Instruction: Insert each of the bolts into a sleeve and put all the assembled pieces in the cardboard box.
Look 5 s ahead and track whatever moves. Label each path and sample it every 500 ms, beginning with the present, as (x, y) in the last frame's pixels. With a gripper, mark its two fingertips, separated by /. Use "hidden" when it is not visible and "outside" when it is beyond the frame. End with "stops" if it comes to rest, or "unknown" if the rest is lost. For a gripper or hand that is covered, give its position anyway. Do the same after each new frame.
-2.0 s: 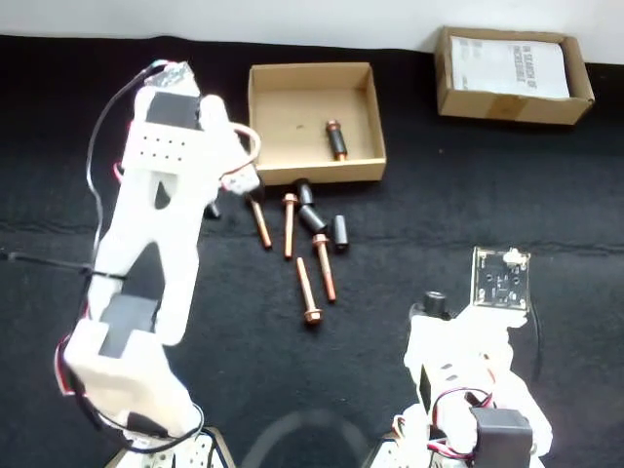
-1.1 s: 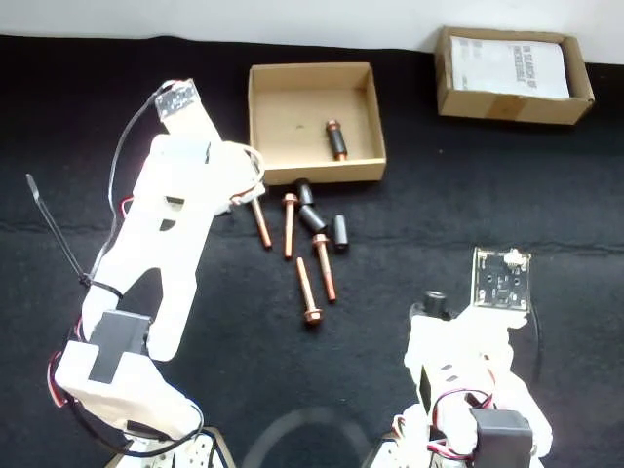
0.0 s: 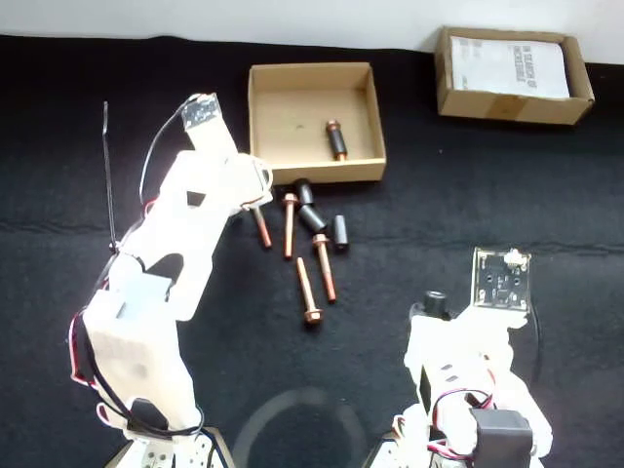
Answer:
copper bolt: (259, 217) (257, 218) (247, 213) (239, 190) hidden hidden hidden (272, 199) (304, 221) (301, 205) (317, 187)
black sleeve: (435, 305) (435, 305) (436, 296) (431, 259) (392, 248) (354, 237) (346, 235) (346, 235) (342, 239) (328, 250) (329, 250)
left gripper: (232, 218)/(266, 205) (236, 217)/(263, 207) (239, 205)/(253, 201) (227, 183)/(242, 181) (211, 194)/(226, 192) (194, 204)/(210, 203) (220, 196)/(242, 198) (258, 192)/(285, 199) (292, 212)/(316, 223) (289, 195)/(314, 204) (305, 178)/(329, 186)
right gripper: (419, 307)/(448, 313) (419, 307)/(448, 313) (420, 297)/(448, 303) (416, 255)/(444, 259) (378, 245)/(405, 245) (340, 234)/(366, 231) (332, 232)/(358, 228) (332, 232)/(358, 228) (328, 236)/(353, 232) (314, 249)/(339, 243) (315, 249)/(340, 243)

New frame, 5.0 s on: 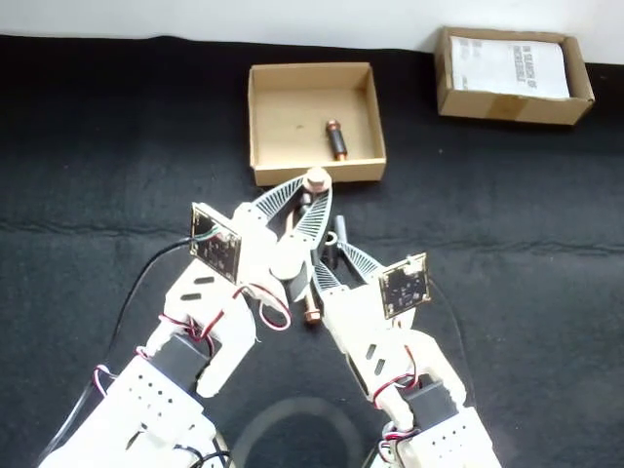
copper bolt: (317, 187) (316, 187) (314, 187) (313, 186) (318, 186) (320, 193) (318, 201) (330, 236) (332, 240) (335, 239) (339, 237)
left gripper: (305, 178)/(329, 186) (304, 179)/(328, 187) (303, 180)/(327, 187) (302, 180)/(326, 187) (306, 180)/(331, 187) (309, 187)/(332, 194) (307, 196)/(331, 202) (315, 223)/(352, 234) (310, 196)/(349, 207) (280, 197)/(309, 204) (232, 227)/(253, 231)

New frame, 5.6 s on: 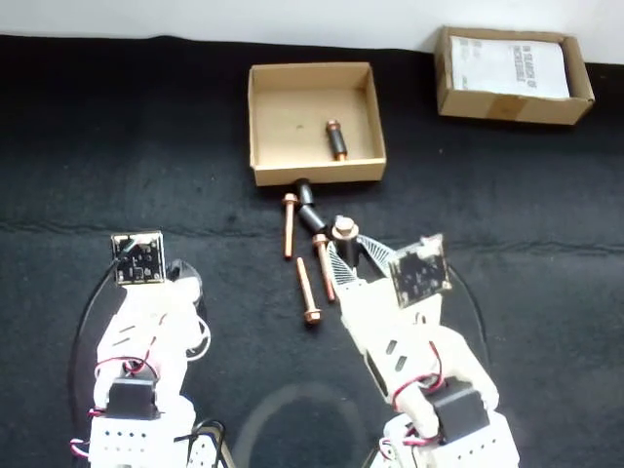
copper bolt: (344, 235) (365, 174) (342, 106) (328, 102) (314, 97) (315, 110) (317, 123) (318, 134) hidden (317, 132) (317, 132)
black sleeve: (346, 248) (366, 182) (343, 113) (329, 106) (315, 99) hidden hidden hidden hidden (316, 129) (316, 129)
left gripper: (175, 263)/(186, 264) (177, 279)/(189, 281) (177, 279)/(189, 281) (172, 279)/(184, 281) (166, 279)/(178, 281) stops
right gripper: (331, 244)/(359, 238) (350, 181)/(379, 177) (330, 117)/(356, 112) (317, 111)/(341, 106) (305, 105)/(327, 100) (306, 112)/(331, 107) (307, 119)/(335, 114) (308, 143)/(339, 137) (309, 216)/(341, 207) (307, 211)/(340, 205) (305, 208)/(342, 204)

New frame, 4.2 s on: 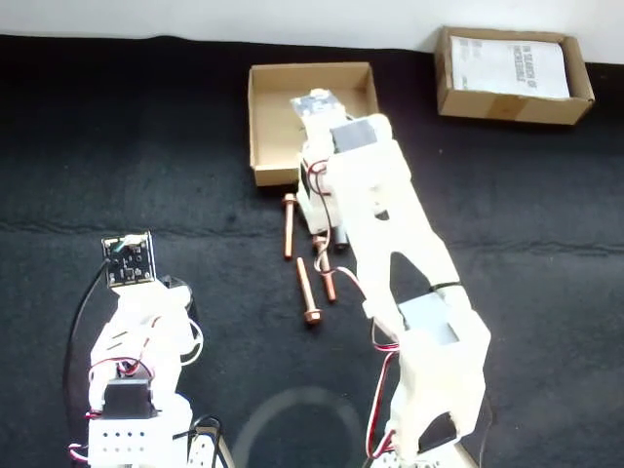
black sleeve: (340, 232) (340, 232) (340, 232) (346, 231) hidden hidden hidden hidden (356, 293) (361, 280) (368, 248)
left gripper: (166, 279)/(178, 281) (166, 279)/(178, 281) (161, 279)/(174, 281) (161, 279)/(174, 281) (161, 279)/(174, 281) (161, 279)/(174, 281) (161, 279)/(174, 281) (162, 282)/(175, 284) (160, 297)/(173, 298) (161, 305)/(174, 306) (175, 297)/(187, 298)
right gripper: (310, 216)/(341, 209) (305, 208)/(339, 202) (305, 208)/(343, 206) (327, 226)/(355, 221) (340, 231)/(362, 226) (347, 229)/(366, 225) (357, 245)/(377, 240) (370, 297)/(392, 292) (355, 310)/(381, 304) (347, 281)/(373, 279) (354, 244)/(381, 243)

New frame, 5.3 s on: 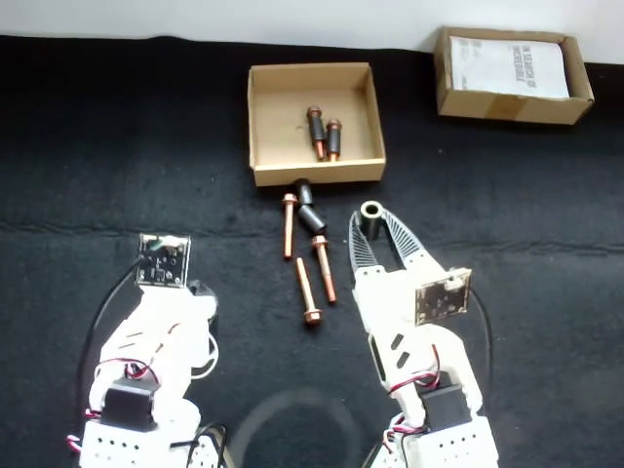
black sleeve: (371, 220) (375, 221) (384, 223) (399, 221) (411, 219) (412, 219) (415, 219) (420, 219) (424, 219) stops
copper bolt: (289, 225) (289, 225) (289, 225) (299, 224) (311, 224) (329, 227) (328, 227) (327, 226) (326, 225) (315, 222) (316, 222)
black sleeve: (304, 192) (304, 192) (304, 192) (313, 193) (325, 193) (340, 192) hidden hidden (339, 193) stops
black sleeve: (313, 219) (313, 219) (313, 219) (317, 219) (325, 221) (343, 226) (343, 226) (341, 225) (338, 224) (330, 219) (330, 220)
left gripper: (192, 284)/(204, 286) (203, 263)/(222, 264) (215, 239)/(247, 241) (250, 224)/(286, 224) (279, 212)/(320, 209) (295, 212)/(339, 209) (315, 221)/(359, 232) (312, 216)/(350, 230) (308, 211)/(340, 228) (311, 208)/(327, 218) (313, 203)/(330, 212)
right gripper: (356, 214)/(384, 212) (360, 214)/(388, 211) (370, 215)/(397, 214) (385, 213)/(413, 212) (398, 211)/(425, 212) (398, 211)/(426, 211) (402, 211)/(429, 211) (407, 210)/(433, 212) (411, 210)/(438, 213) stops

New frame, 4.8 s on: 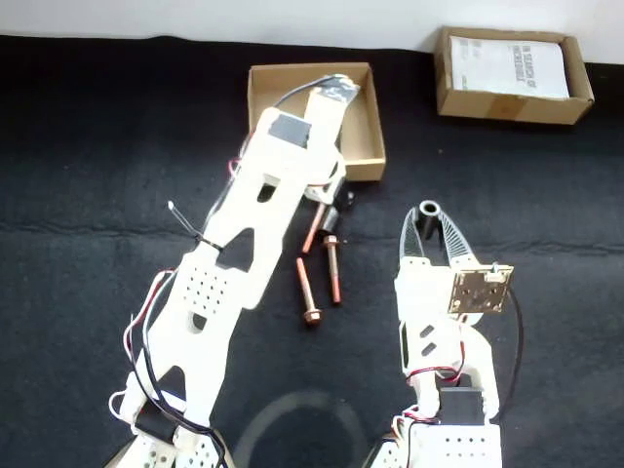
black sleeve: (427, 219) (427, 219) (427, 219) (426, 219) (425, 219) (425, 219) (432, 219) (412, 222) (384, 225) (362, 227) (362, 227)
copper bolt: (317, 222) (316, 222) (296, 220) (278, 222) (267, 222) (266, 225) (267, 222) (268, 189) (269, 150) (268, 111) (262, 57)
left gripper: (313, 202)/(331, 210) (312, 206)/(329, 214) (293, 204)/(311, 210) (280, 194)/(304, 202) (271, 196)/(309, 218) (253, 212)/(294, 239) (260, 210)/(281, 225) (262, 177)/(279, 185) (262, 136)/(279, 141) (259, 96)/(278, 97) (249, 50)/(278, 53)
right gripper: (414, 210)/(441, 213) (414, 210)/(441, 213) (414, 210)/(441, 213) (413, 210)/(439, 213) (412, 210)/(439, 213) (412, 210)/(439, 213) (420, 208)/(447, 212) (399, 212)/(425, 213) (370, 217)/(397, 216) (346, 221)/(373, 217) (346, 221)/(373, 217)

